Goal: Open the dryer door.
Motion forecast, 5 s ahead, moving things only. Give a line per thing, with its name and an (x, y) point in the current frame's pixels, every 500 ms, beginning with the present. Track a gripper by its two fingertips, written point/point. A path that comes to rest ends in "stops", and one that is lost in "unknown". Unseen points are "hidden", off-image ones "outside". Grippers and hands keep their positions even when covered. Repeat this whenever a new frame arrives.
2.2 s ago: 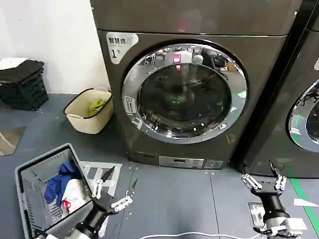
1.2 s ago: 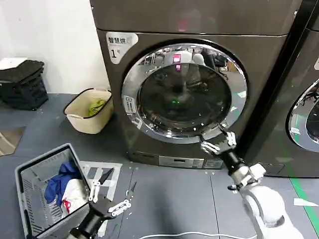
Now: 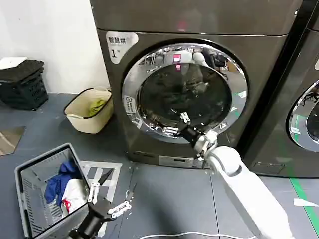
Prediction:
round chrome and glass dryer door: (184, 94) (184, 94) (184, 94) (184, 94) (183, 96) (182, 98) (181, 102) (183, 108) (186, 114) (189, 120) (196, 128)
left gripper: (114, 168)/(137, 183) (114, 167)/(137, 182) (111, 166)/(135, 181) (111, 166)/(135, 180) (105, 164)/(129, 178) (98, 161)/(122, 176) (78, 151)/(103, 163) (66, 142)/(92, 153) (74, 134)/(97, 147) (93, 130)/(113, 144) (106, 123)/(123, 140)
right gripper: (154, 122)/(171, 109) (143, 118)/(158, 104) (130, 114)/(145, 102) (125, 114)/(140, 102) (121, 121)/(135, 107) (117, 128)/(131, 112) (120, 139)/(132, 119) (126, 153)/(134, 129) (140, 170)/(142, 142) (158, 187)/(154, 157) (184, 204)/(180, 171)

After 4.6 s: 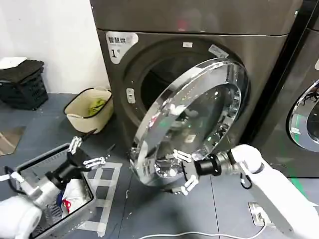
round chrome and glass dryer door: (190, 121) (197, 129) (206, 137) (214, 142) (232, 150) (266, 155) (289, 152) (298, 144) (300, 136) (299, 133) (300, 133)
left gripper: (97, 129)/(116, 144) (108, 122)/(125, 139) (143, 131)/(157, 151) (173, 133)/(184, 158) (201, 137)/(210, 164) (225, 143)/(232, 172) (252, 147)/(258, 174) (272, 142)/(283, 167) (281, 141)/(293, 165) (280, 146)/(291, 172) (255, 152)/(263, 180)
right gripper: (161, 190)/(157, 160) (189, 207)/(185, 174) (229, 215)/(235, 184) outside outside outside outside outside outside outside outside

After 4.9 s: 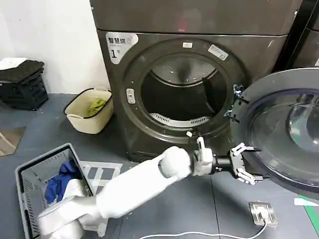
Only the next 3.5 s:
left gripper: (262, 150)/(271, 177) (229, 160)/(234, 190) (176, 163)/(175, 189) (123, 167)/(113, 185) (89, 170)/(84, 178) (77, 171)/(74, 176) (73, 171)/(69, 175) (71, 171)/(68, 174)

